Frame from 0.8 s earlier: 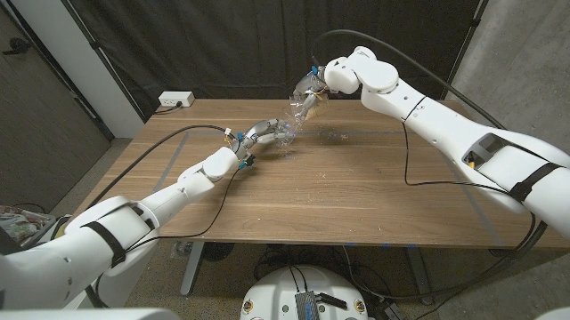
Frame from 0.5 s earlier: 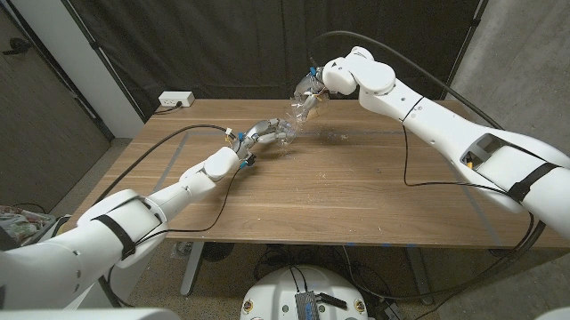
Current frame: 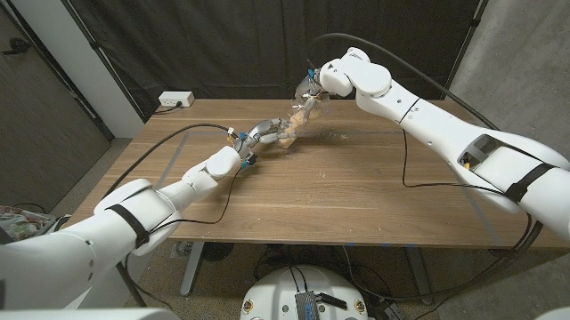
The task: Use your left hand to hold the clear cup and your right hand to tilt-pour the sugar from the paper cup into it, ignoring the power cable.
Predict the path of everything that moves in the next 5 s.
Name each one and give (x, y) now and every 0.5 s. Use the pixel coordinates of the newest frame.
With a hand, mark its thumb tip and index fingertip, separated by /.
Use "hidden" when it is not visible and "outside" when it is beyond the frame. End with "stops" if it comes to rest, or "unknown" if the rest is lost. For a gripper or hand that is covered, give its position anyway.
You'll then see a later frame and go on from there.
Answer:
clear plastic cup: (291, 130) (291, 131) (292, 131) (293, 131) (294, 132) (296, 132) (296, 130) (293, 122) (290, 114) (286, 106) (284, 100)
clear plastic measuring cup: (311, 105) (311, 107) (312, 108) (314, 107) (316, 104) (322, 87) (330, 68) (341, 56) (359, 47) (376, 46) (391, 54)
left robot hand: (295, 136)/(288, 123) (295, 136)/(288, 123) (296, 135)/(289, 123) (298, 136)/(290, 124) (300, 137)/(291, 124) (301, 136)/(292, 124) (302, 134)/(291, 123) (300, 128)/(289, 116) (297, 119)/(284, 110) (294, 112)/(278, 103) (292, 105)/(275, 97)
right robot hand: (304, 121)/(297, 108) (305, 122)/(297, 110) (305, 124)/(298, 112) (307, 122)/(300, 111) (309, 119)/(302, 108) (314, 101)/(307, 93) (322, 77)/(315, 71) (330, 66)/(327, 55) (347, 53)/(348, 43) (364, 46)/(370, 39) (380, 50)/(386, 45)

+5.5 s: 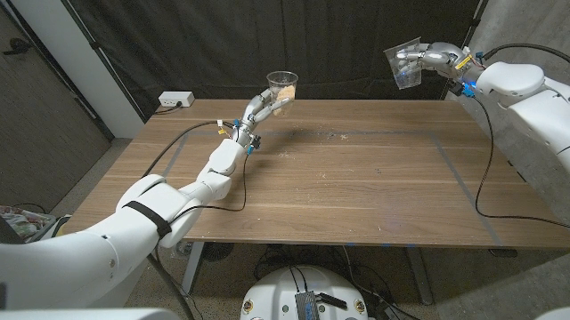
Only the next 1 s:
clear plastic cup: (282, 93) (278, 87) (272, 84)
clear plastic measuring cup: (405, 64) (416, 72) (415, 84)
left robot hand: (290, 100)/(273, 91) (287, 92)/(268, 84) (281, 88)/(262, 82)
right robot hand: (397, 55)/(401, 53) (411, 61)/(413, 59) (411, 73)/(412, 68)

